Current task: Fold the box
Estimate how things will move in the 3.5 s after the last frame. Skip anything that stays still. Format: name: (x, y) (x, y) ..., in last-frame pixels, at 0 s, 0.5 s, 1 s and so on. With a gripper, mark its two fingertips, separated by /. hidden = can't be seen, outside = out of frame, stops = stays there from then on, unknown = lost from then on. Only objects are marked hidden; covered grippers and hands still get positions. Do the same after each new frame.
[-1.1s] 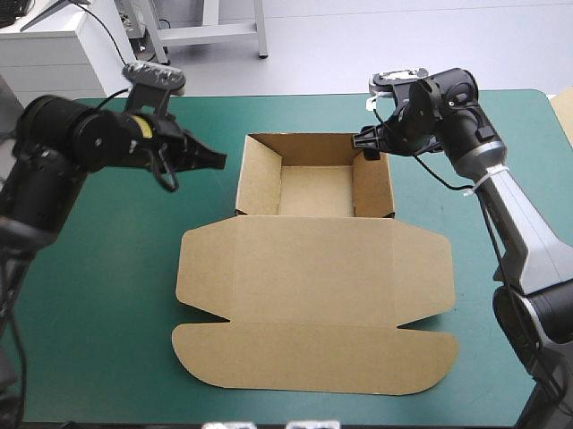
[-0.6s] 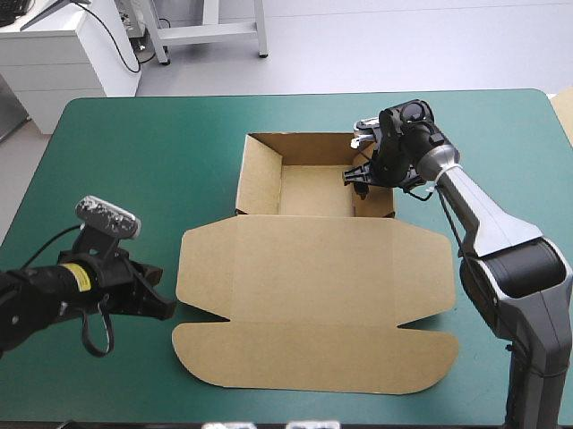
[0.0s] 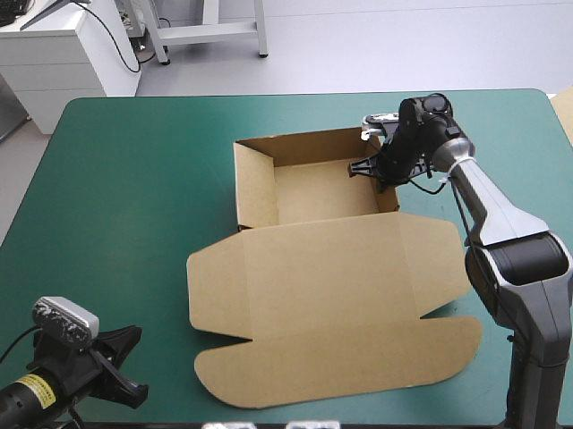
brown cardboard box with open lid: (328, 270) (473, 205) (503, 229) (505, 233) stops
left gripper: (140, 330)/(146, 392) (127, 335)/(136, 403) (127, 332)/(137, 397) (124, 330)/(135, 392) (124, 326)/(135, 390) (119, 322)/(132, 393) (122, 330)/(133, 405) (125, 337)/(135, 417)
right gripper: (380, 190)/(388, 189) (552, 139)/(560, 140) outside outside (463, 213)/(489, 190) (454, 303)/(474, 255) (456, 377)/(482, 306) (460, 388)/(490, 316)

